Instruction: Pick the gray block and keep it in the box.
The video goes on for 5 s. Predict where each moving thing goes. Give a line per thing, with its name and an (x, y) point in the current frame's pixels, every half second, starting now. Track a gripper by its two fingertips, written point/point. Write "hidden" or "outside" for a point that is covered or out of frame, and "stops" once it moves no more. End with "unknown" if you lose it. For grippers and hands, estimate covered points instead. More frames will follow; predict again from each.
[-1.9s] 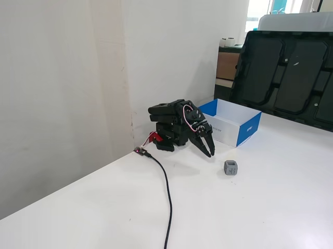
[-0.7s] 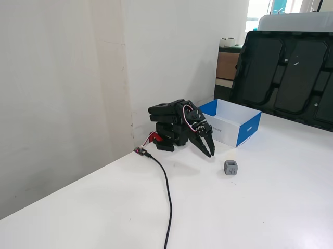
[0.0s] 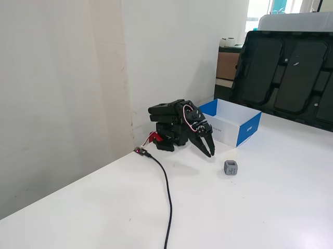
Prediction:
gray block: (231, 168) (231, 168) (231, 168) (231, 168) (231, 168) (231, 168) (231, 168) (231, 168) (231, 168) (231, 168) (239, 158)
black gripper: (210, 157)/(213, 155) (210, 157)/(213, 155) (212, 156)/(214, 154) (214, 155)/(217, 153) (216, 151)/(219, 149) (221, 154)/(232, 153) (220, 159)/(239, 157) (221, 163)/(240, 162) (222, 168)/(240, 167) (224, 169)/(237, 168) (232, 159)/(246, 158)

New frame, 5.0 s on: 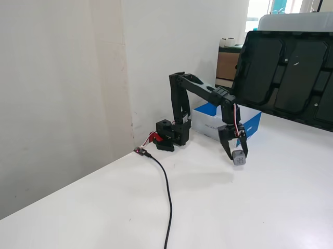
gray block: (239, 158) (246, 126) (239, 106) (231, 120) hidden hidden hidden hidden hidden hidden hidden
black gripper: (232, 159)/(246, 158) (239, 129)/(250, 124) (233, 109)/(242, 105) (225, 107)/(235, 103) (227, 109)/(233, 107) (232, 117)/(235, 115) (227, 137)/(231, 136) (214, 154)/(217, 154) (213, 157)/(216, 157) (211, 158)/(214, 157) (210, 158)/(213, 157)

